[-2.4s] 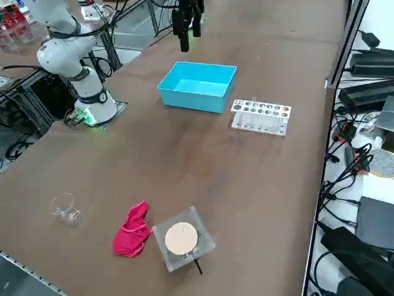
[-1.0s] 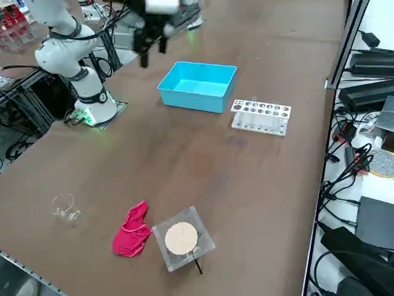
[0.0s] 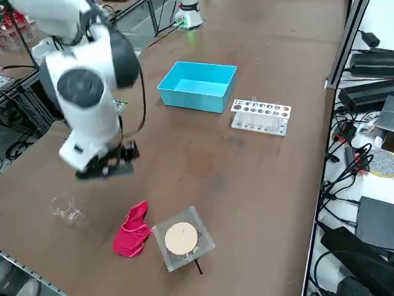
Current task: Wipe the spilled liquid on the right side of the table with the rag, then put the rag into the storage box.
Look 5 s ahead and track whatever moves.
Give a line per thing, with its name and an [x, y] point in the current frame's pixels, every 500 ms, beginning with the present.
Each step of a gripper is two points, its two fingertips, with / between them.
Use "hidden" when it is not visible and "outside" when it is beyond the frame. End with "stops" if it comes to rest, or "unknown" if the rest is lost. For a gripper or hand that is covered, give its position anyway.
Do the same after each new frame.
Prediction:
red rag: [132, 231] [132, 231] [132, 231] [132, 231] [132, 231] [132, 231] [132, 231] [132, 231] [132, 230] [148, 212] [178, 179]
gripper: [98, 166]/[128, 163] [108, 206]/[136, 203] [119, 223]/[145, 221] [120, 220]/[142, 219] [112, 216]/[131, 216] [116, 217]/[132, 217] [120, 218]/[132, 218] [126, 218]/[127, 218] [127, 204]/[127, 204] [173, 168]/[173, 168] [216, 134]/[216, 134]

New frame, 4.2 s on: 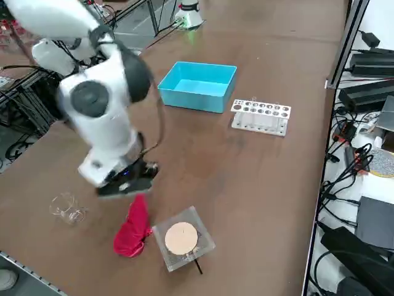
red rag: [133, 228] [163, 196] [194, 163] [208, 142] [207, 132] [206, 122] [199, 124] [188, 139] [161, 168] [134, 197] [130, 205]
gripper: [144, 185]/[144, 185] [196, 151]/[197, 151] [226, 118]/[226, 118] [226, 91]/[227, 91] [216, 85]/[217, 85] [202, 72]/[203, 72] [183, 93]/[183, 93] [150, 135]/[150, 134] [99, 202]/[100, 202] [75, 230]/[75, 230] [64, 245]/[64, 245]

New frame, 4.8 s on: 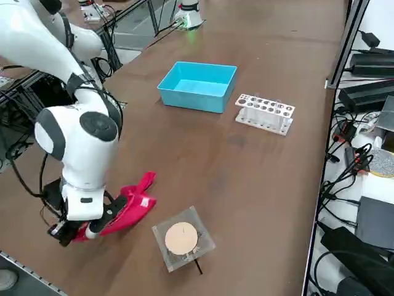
red rag: [121, 211] [139, 200] [156, 188] [174, 177] [186, 167] [198, 157] [194, 158] [190, 159] [180, 163] [167, 168] [155, 173]
gripper: [66, 242]/[66, 241] [90, 232]/[90, 232] [174, 179]/[174, 178] [208, 150]/[209, 150] [230, 133]/[230, 133] [232, 129]/[233, 129] [208, 136]/[209, 136] [194, 139]/[194, 139] [168, 142]/[169, 142] [138, 172]/[138, 172] [116, 196]/[116, 196]

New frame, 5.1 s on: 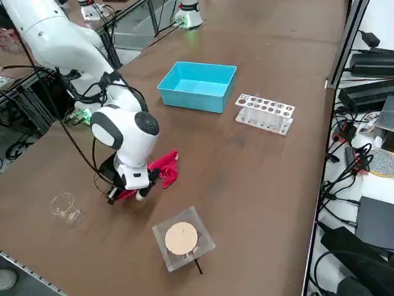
red rag: [151, 175] [153, 176] [155, 178] [161, 176] [184, 163] [206, 150] [221, 139] [214, 134] [211, 131] [209, 125] [209, 110]
gripper: [112, 201]/[112, 200] [101, 220]/[101, 219] [130, 216]/[130, 216] [180, 171]/[181, 171] [214, 141]/[214, 141] [237, 115]/[238, 115] [243, 94]/[243, 94] [215, 88]/[215, 88] [204, 87]/[205, 87] [204, 83]/[204, 82] [199, 76]/[199, 76]

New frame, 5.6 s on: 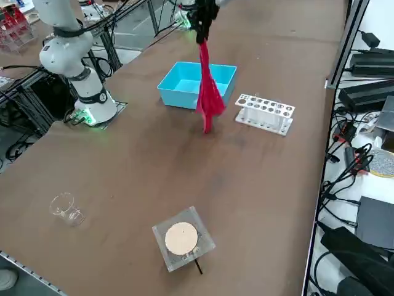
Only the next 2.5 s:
red rag: [209, 92] [196, 66] [193, 59] [199, 70] [205, 82] [208, 88]
gripper: [201, 41]/[202, 41] outside outside outside [181, 8]/outside [188, 37]/[200, 25]

